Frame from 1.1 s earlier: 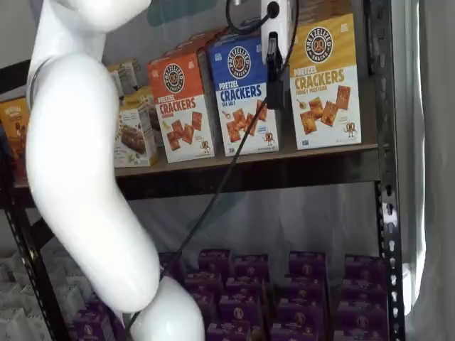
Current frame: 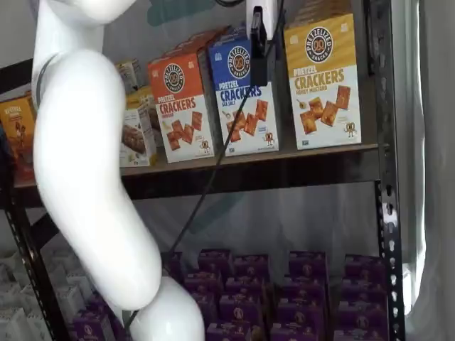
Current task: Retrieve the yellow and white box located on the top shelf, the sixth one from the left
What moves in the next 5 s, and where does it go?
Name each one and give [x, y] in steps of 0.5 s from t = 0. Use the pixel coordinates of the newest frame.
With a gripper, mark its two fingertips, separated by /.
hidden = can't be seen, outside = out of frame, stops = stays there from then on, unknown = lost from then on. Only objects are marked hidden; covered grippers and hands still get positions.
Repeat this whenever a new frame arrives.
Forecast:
gripper: [259, 83]/[267, 67] [259, 72]/[267, 56] [265, 57]/[273, 39] [266, 45]/[274, 29] [266, 36]/[274, 20] [268, 35]/[276, 12] [276, 37]/[283, 14] [284, 34]/[290, 10] [293, 33]/[298, 11] stops

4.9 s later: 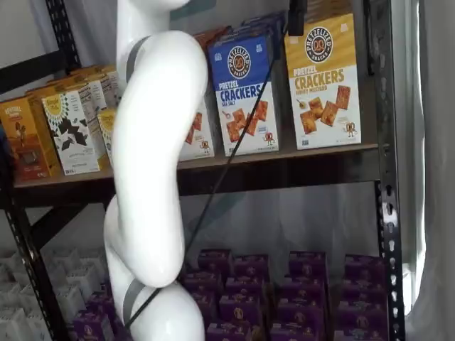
yellow and white pretzel crackers box: [323, 83] [323, 83] [323, 83] [323, 84] [323, 84] [323, 85] [322, 84] [321, 84] [315, 87] [306, 98] [299, 111]
gripper: [296, 32]/[300, 12] [301, 38]/[304, 19] [306, 44]/[308, 25] [305, 51]/[307, 32] [304, 54]/[307, 36] [304, 54]/[306, 40] [304, 55]/[306, 42] [301, 52]/[303, 39] [295, 51]/[298, 38] [284, 62]/[288, 48] [275, 80]/[279, 65]

